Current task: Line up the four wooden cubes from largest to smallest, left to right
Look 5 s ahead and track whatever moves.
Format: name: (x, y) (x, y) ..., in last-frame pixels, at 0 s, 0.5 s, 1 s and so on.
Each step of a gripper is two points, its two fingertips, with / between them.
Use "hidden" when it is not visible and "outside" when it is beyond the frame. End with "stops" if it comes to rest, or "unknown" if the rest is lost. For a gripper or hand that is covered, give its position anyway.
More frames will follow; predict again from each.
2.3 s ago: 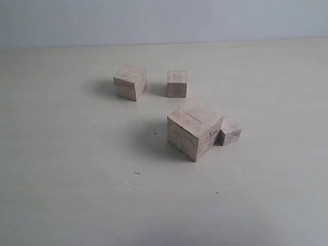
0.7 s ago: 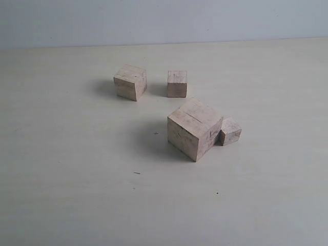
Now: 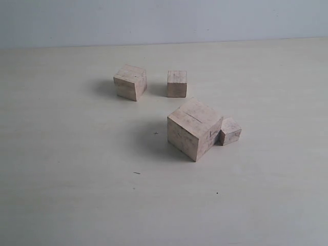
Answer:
largest wooden cube: (195, 129) (195, 129) (195, 129) (195, 129) (190, 118) (184, 107) (165, 92) (132, 98) (122, 123) stops
robot's right gripper: outside (242, 52)/(242, 52) (207, 62)/(213, 61) (167, 113)/(200, 85) (171, 125)/(204, 98) (177, 137)/(202, 117) (153, 79)/(173, 54) (123, 137)/(121, 107) (116, 134)/(119, 104) (117, 138)/(122, 109) (118, 142)/(123, 104)

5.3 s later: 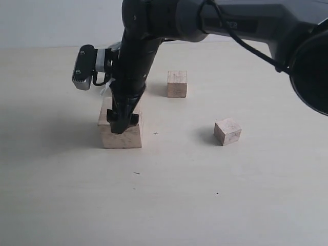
second-largest wooden cube: (130, 82) (130, 82) (130, 82) (130, 82) (130, 82) (130, 82) (135, 80) (151, 66) (170, 53) (173, 88) (168, 104)
robot's right gripper: (115, 132)/(121, 94) (123, 71)/(140, 30) (141, 35)/(173, 7) (128, 61)/(152, 37) (122, 77)/(142, 52) (123, 87)/(143, 64) (131, 87)/(140, 69) (137, 36)/(146, 12) (168, 54)/(173, 33) (164, 93)/(168, 72) (169, 99)/(174, 78)

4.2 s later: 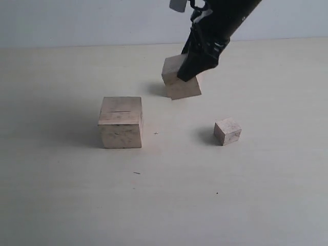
second-largest wooden cube: (181, 77) (168, 95) (168, 111) (164, 119) (159, 125) (158, 127) (158, 128) (158, 128) (155, 128) stops
robot's right gripper: (180, 76)/(184, 57) (168, 98)/(173, 77) (168, 112)/(172, 91) (166, 129)/(167, 108) (161, 131)/(162, 110) (161, 133)/(161, 110) (157, 102)/(163, 81) (188, 123)/(195, 117) (174, 128)/(182, 122) (170, 126)/(179, 121) (185, 98)/(195, 92)

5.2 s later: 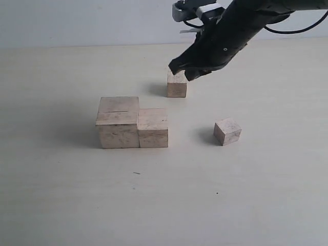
second-smallest wooden cube: (177, 84) (177, 84) (177, 84) (177, 84) (180, 80) (193, 69) (194, 99) (192, 119) (187, 124) (183, 128) (183, 128)
robot's right gripper: (186, 78)/(190, 76) (154, 66)/(188, 66) (156, 62)/(189, 62) (160, 77)/(191, 78) (168, 85)/(188, 85) (189, 62)/(209, 51) (196, 112)/(196, 94) (189, 132)/(186, 114) (184, 138)/(181, 120) (181, 138)/(178, 116) (177, 118)/(179, 95)

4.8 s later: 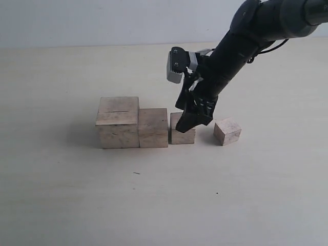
smallest wooden cube: (228, 131) (228, 131) (228, 131) (228, 131) (228, 131) (228, 131) (228, 131) (228, 131) (227, 124) (227, 116) (223, 98)
robot's right gripper: (179, 131)/(179, 109) (195, 108)/(204, 95) (206, 116)/(206, 116) (202, 129)/(202, 129) (194, 132)/(194, 132) (194, 131)/(194, 131) (229, 86)/(229, 86) (229, 126)/(242, 121) (215, 137)/(243, 126) (222, 136)/(240, 128) (223, 104)/(232, 88)

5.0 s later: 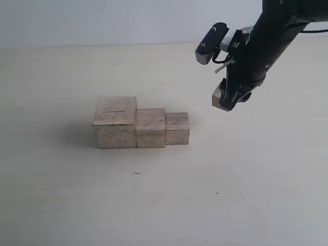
smallest wooden cube: (223, 98) (212, 112) (203, 122) (200, 126) (200, 127) (199, 129) (201, 129) stops
robot's right gripper: (223, 104)/(232, 88) (213, 111)/(211, 93) (206, 131)/(204, 115) (205, 132)/(204, 116) (205, 134)/(204, 118) (205, 136)/(203, 120) (204, 136)/(204, 120) (202, 124)/(207, 99) (218, 115)/(242, 107) (222, 131)/(239, 128) (214, 132)/(230, 131)

